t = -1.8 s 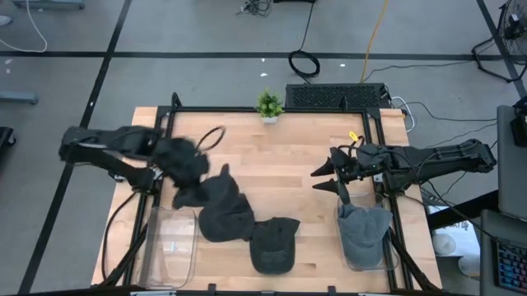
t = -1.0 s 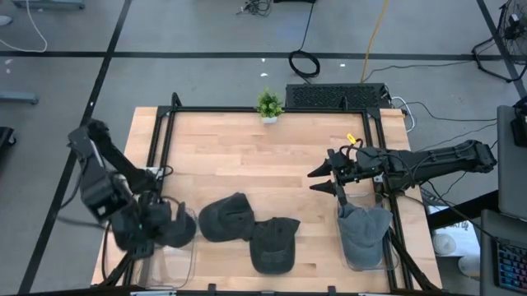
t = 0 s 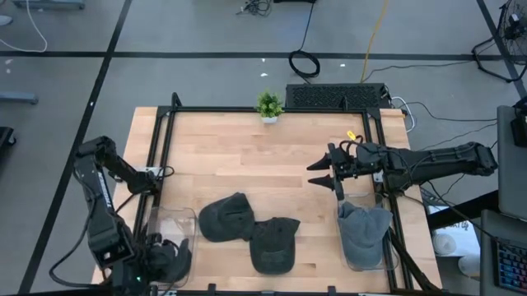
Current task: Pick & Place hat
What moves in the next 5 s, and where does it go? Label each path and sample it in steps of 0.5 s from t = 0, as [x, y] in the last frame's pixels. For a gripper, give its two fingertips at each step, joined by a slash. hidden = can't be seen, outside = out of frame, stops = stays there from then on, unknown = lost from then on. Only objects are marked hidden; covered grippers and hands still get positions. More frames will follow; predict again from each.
black baseball cap: [169, 261] [170, 258] [171, 253] [172, 250] [173, 247] [174, 243] [174, 242] [175, 242] [175, 242] [177, 240] [179, 239]
robot's left gripper: [166, 276]/[166, 276] [169, 266]/[169, 267] [175, 247]/[175, 250] [181, 228]/[185, 236] [179, 218]/[188, 232] [177, 200]/[184, 214] [178, 221]/[185, 234] [164, 238]/[164, 239] [172, 236]/[172, 236] [183, 235]/[183, 235] [182, 232]/[182, 233]

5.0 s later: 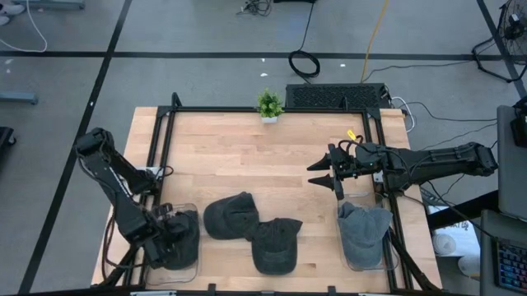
black baseball cap: [275, 246] [275, 246] [275, 246] [275, 246] [275, 246] [275, 246] [275, 246] [278, 240] [285, 226] [291, 212] [284, 178]
robot's left gripper: [182, 232]/[182, 233] [175, 247]/[175, 248] [175, 248]/[175, 248] [191, 239]/[191, 240] [213, 217]/[213, 220] [223, 183]/[228, 194] [224, 172]/[231, 182] [225, 172]/[232, 181] [226, 173]/[233, 181] [231, 176]/[237, 184] [248, 180]/[253, 187]
robot's right gripper: [308, 180]/[307, 170] [308, 181]/[307, 170] [308, 180]/[307, 170] [308, 180]/[307, 170] [307, 186]/[304, 177] [298, 224]/[294, 210] [300, 232]/[296, 216] [295, 232]/[292, 217] [294, 231]/[294, 231] [300, 197]/[300, 197] [303, 166]/[303, 166]

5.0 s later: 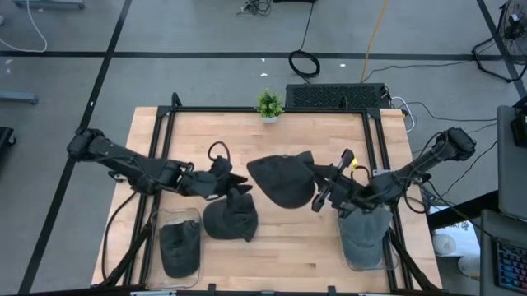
black baseball cap: [284, 178] [285, 172] [296, 157] [294, 156] [292, 155] [289, 156] [282, 158] [263, 170] [224, 187] [194, 214] [179, 234]
robot's left gripper: [248, 180]/[253, 187] [263, 178]/[264, 184] [263, 179]/[263, 185] [264, 173]/[265, 179] [278, 175]/[279, 184] [288, 176]/[288, 186] [288, 183]/[288, 186] [265, 184]/[265, 184] [213, 201]/[213, 201] [176, 248]/[176, 249] [174, 261]/[174, 261]
robot's right gripper: [303, 166]/[303, 166] [309, 152]/[309, 152] [316, 142]/[316, 142] [312, 135]/[312, 135] [312, 133]/[312, 133] [312, 132]/[312, 132] [308, 131]/[308, 131] [294, 158]/[302, 147] [308, 178]/[324, 159] [307, 188]/[319, 170] [307, 187]/[320, 168]

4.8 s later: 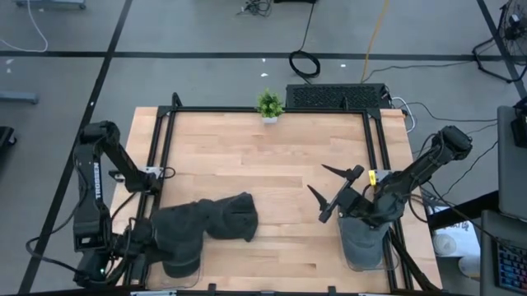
clear plastic bin: [175, 248] [174, 249] [174, 246] [175, 236] stops
robot's left gripper: [174, 259]/[174, 260] [167, 267]/[167, 267] [171, 268]/[171, 269] [178, 261]/[178, 262] [177, 263]/[179, 269] [168, 257]/[173, 261] [164, 233]/[171, 237] [174, 204]/[172, 211] [186, 209]/[184, 224] [191, 270]/[190, 272] [166, 259]/[166, 260]
robot's right gripper: [308, 185]/[321, 167] [306, 189]/[318, 170] [306, 189]/[319, 170] [307, 189]/[319, 170] [306, 189]/[319, 170] [306, 189]/[319, 170] [306, 189]/[319, 170] [306, 189]/[319, 170] [306, 197]/[317, 177] stops

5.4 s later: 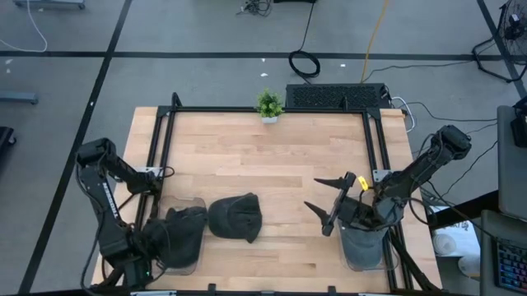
black baseball cap: [179, 237] [192, 228] [190, 234] [190, 238] [190, 239] [190, 239] [190, 239] [191, 233] [191, 222] [190, 223] [191, 228]
black baseball cap: [236, 217] [247, 220] [250, 220] [251, 220] stops
clear plastic bin: [175, 235] [189, 228] [186, 233] [184, 240] [184, 240] [184, 240] [184, 240] [185, 234] [186, 222] [185, 223] [185, 227]
robot's left gripper: [158, 243]/[158, 243] [168, 221]/[168, 221] [172, 225]/[172, 225] [173, 233]/[173, 233] [185, 243]/[185, 243] [189, 229]/[189, 229] [192, 203]/[192, 203] [197, 192]/[197, 192] [178, 178]/[178, 178] [171, 193]/[171, 193] [170, 199]/[170, 199]

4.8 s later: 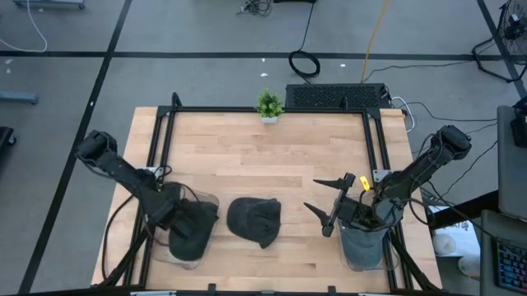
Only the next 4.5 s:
black baseball cap: [254, 220] [254, 220] [254, 220] [254, 218] [252, 209] [250, 201] [248, 199] [247, 198] [246, 205] [248, 205]
robot's left gripper: [173, 204]/[173, 204] [180, 199]/[180, 199] [206, 200]/[206, 200] [216, 189]/[221, 195] [217, 177]/[228, 186] stops
robot's right gripper: [304, 202]/[313, 181] [304, 202]/[313, 181] [297, 229]/[296, 209] [285, 232]/[278, 218] [275, 237]/[266, 224] [265, 201]/[262, 188] [259, 207]/[252, 194] [256, 193]/[252, 184] [258, 209]/[255, 198] [268, 208]/[262, 195]

